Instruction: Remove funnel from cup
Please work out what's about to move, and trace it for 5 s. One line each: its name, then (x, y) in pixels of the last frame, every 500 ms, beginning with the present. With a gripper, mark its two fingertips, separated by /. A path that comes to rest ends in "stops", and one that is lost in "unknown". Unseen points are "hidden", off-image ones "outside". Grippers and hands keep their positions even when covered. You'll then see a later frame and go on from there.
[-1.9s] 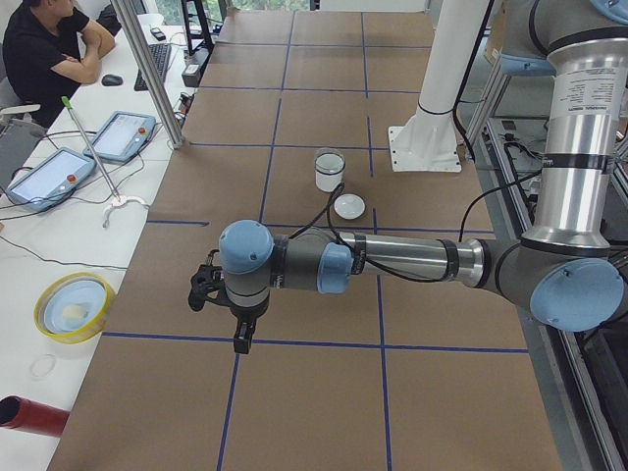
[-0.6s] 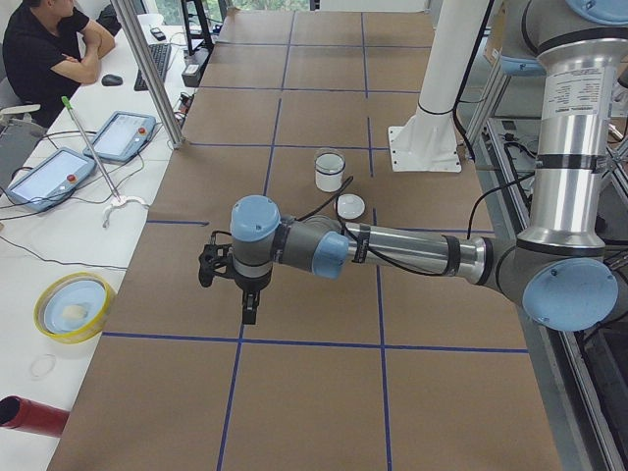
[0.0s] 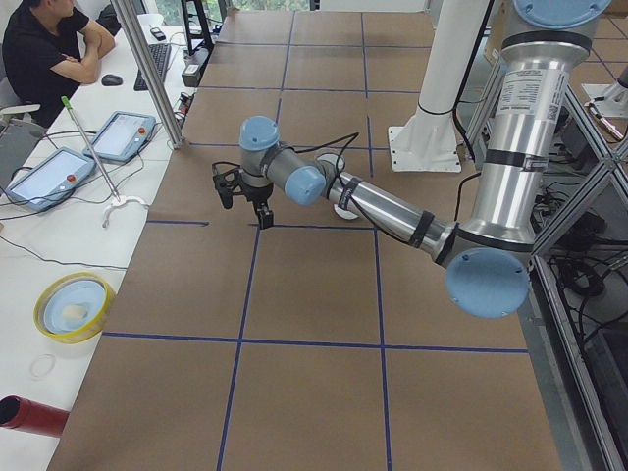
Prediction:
clear glass funnel: (330, 162) (330, 162) (330, 162) (330, 162) (330, 162) (330, 162) (330, 162) (331, 162) (332, 160) (321, 152) (286, 148)
robot's left gripper: (263, 228)/(252, 202) (283, 174)/(267, 155) (311, 158)/(292, 145) (328, 159)/(309, 150) (327, 160)/(309, 151) (325, 160)/(310, 153) (325, 160)/(313, 155) (324, 159)/(315, 155) (320, 157)/(320, 156) (315, 142)/(314, 142) (279, 126)/(278, 126)

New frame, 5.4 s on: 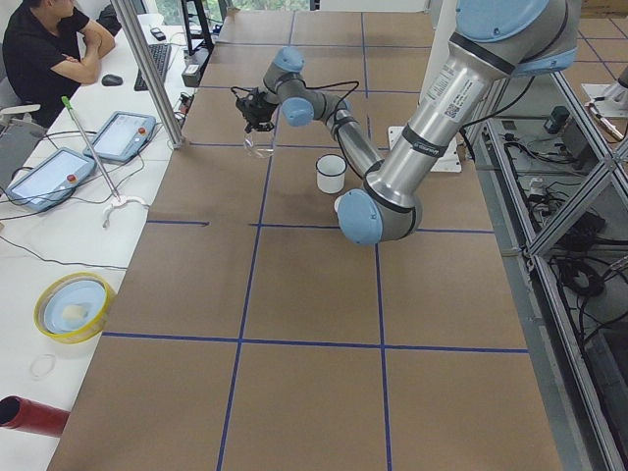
clear glass funnel: (260, 144) (251, 158) (241, 172) (239, 179) (242, 182) stops
robot's left gripper: (248, 133)/(247, 132) (227, 157)/(226, 156) (228, 162)/(227, 161) (233, 166)/(233, 165) (236, 171)/(235, 170) (238, 175)/(234, 168) (247, 178)/(234, 157) (272, 185)/(258, 164) (307, 199)/(293, 180) (353, 213)/(338, 196) (365, 209)/(350, 194)

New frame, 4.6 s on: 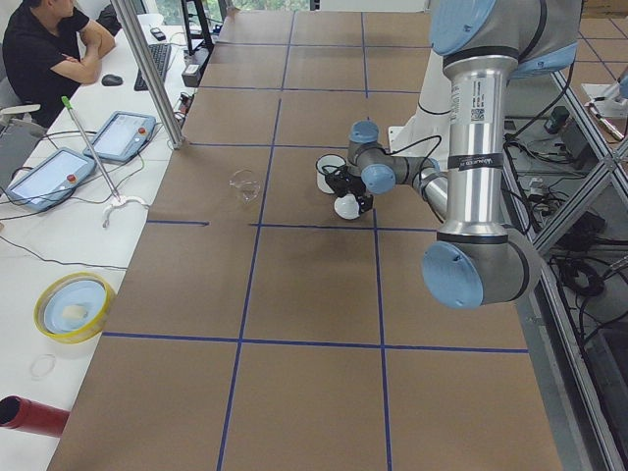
white round lid: (349, 206) (349, 206) (349, 206) (349, 206) (349, 206) (347, 204) (338, 192) (332, 180) (329, 169) (328, 161) (330, 161)
robot's left gripper: (360, 213)/(345, 197) (364, 207)/(349, 192) (362, 204)/(348, 190) (359, 207)/(347, 194) (357, 207)/(346, 196) (354, 204)/(348, 198) (342, 195)/(335, 190) (335, 171)/(328, 165) (332, 158)/(326, 153) stops

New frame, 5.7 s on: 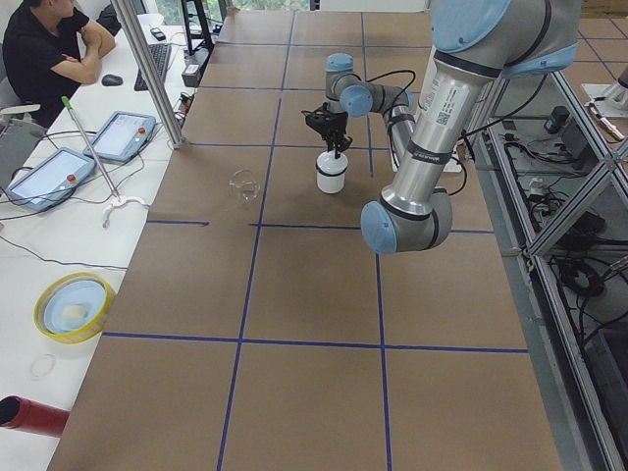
robot's left gripper: (337, 159)/(331, 154) (337, 159)/(331, 154) (337, 159)/(330, 154) (342, 159)/(326, 147) (336, 156)/(322, 142) (298, 171)/(291, 152) (254, 239)/(256, 213) (259, 334)/(269, 299) (284, 355)/(292, 317) (277, 354)/(287, 317) (284, 353)/(291, 316)

